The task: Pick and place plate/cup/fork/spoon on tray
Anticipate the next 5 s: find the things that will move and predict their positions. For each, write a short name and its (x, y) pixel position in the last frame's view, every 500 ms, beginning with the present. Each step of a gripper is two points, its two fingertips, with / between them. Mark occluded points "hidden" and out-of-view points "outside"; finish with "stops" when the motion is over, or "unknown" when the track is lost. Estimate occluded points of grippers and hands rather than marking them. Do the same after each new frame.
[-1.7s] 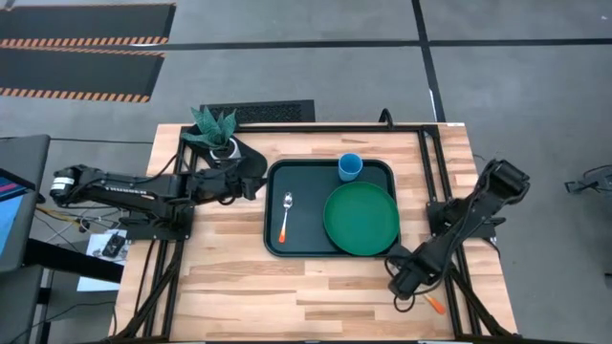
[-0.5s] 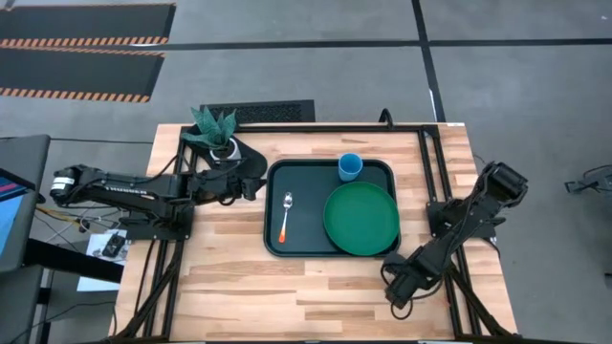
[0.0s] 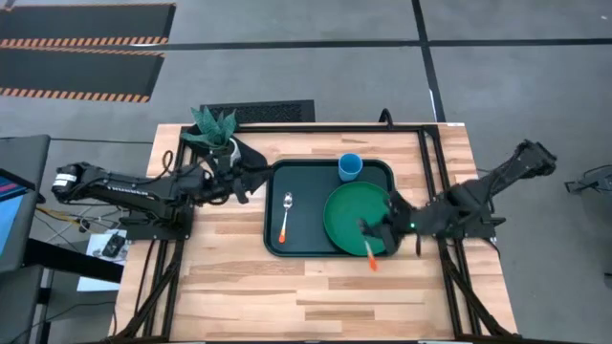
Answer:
fork with orange handle: (368, 245) (353, 232) (337, 219) (323, 210) (313, 217) (312, 215) (314, 212) (307, 216) (303, 216) (301, 217) (298, 217)
robot's left gripper: (272, 166)/(273, 170) (301, 175)/(302, 183) (312, 184)/(313, 192) (312, 185)/(311, 194) (313, 186)/(313, 195) (313, 189)/(313, 189) (310, 179)/(310, 179) (308, 191)/(308, 191) (311, 189)/(311, 189) (301, 191)/(301, 191) (299, 195)/(299, 195)
robot's right gripper: (363, 234)/(363, 234) (320, 211)/(320, 211) (311, 207)/(311, 207) (326, 194)/(326, 194) (311, 203)/(311, 203) (311, 205)/(311, 205) (320, 209)/(321, 205) (363, 203)/(365, 198) (367, 213)/(369, 207) stops

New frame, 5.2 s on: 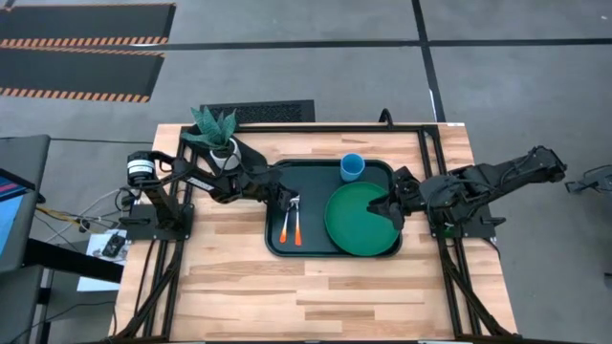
robot's left gripper: (299, 194)/(299, 194) (295, 194)/(298, 196) (299, 191)/(304, 195) (298, 192)/(304, 196) (295, 190)/(304, 196) (298, 198)/(306, 203) (284, 206)/(290, 210) (292, 217)/(292, 217) (270, 221)/(270, 221) (258, 227)/(258, 227) (257, 230)/(257, 230)
robot's right gripper: (367, 209)/(369, 204) (367, 209)/(369, 204) (367, 209)/(369, 204) (367, 209)/(369, 204) (367, 209)/(369, 204) (367, 210)/(369, 204) (367, 208)/(370, 203) (359, 212)/(363, 206) (316, 222)/(318, 218) (294, 238)/(294, 238) (295, 234)/(295, 234)

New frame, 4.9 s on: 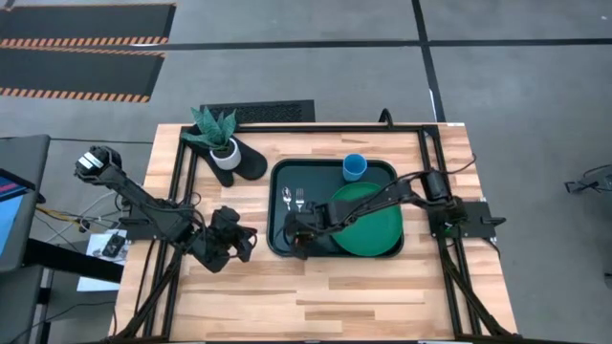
robot's left gripper: (257, 230)/(257, 230) (257, 229)/(257, 229) (260, 217)/(260, 217) (291, 219)/(291, 219) (299, 223)/(299, 223) (296, 227)/(296, 227) (297, 231)/(297, 231) (296, 238)/(296, 238) (295, 241)/(295, 241) (291, 237)/(291, 237) (295, 233)/(295, 233)
robot's right gripper: (295, 236)/(295, 236) (294, 232)/(294, 232) (303, 222)/(304, 221) (356, 199)/(356, 199) (364, 216)/(364, 215) (362, 217)/(362, 216) (362, 217)/(362, 217) (362, 217)/(362, 217) (362, 218)/(362, 217) (362, 218)/(362, 218) (364, 225)/(365, 223)

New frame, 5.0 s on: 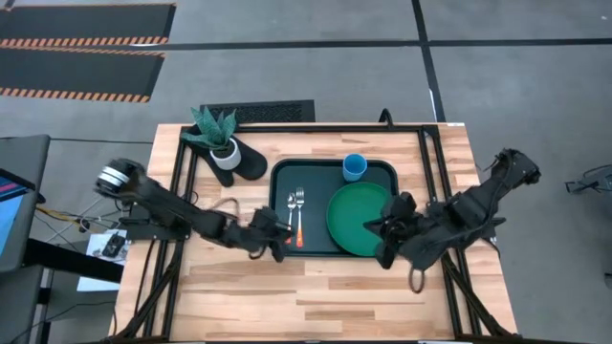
robot's left gripper: (295, 233)/(295, 233) (240, 178)/(240, 178) (188, 171)/(188, 171) (209, 191)/(209, 191) (226, 211)/(226, 211) (232, 205)/(232, 205) (236, 209)/(236, 209) stops
robot's right gripper: (364, 225)/(365, 223) (396, 187)/(396, 183) (428, 150)/(427, 147) (423, 171)/(422, 169) (398, 197)/(397, 195) (388, 201)/(387, 199) stops

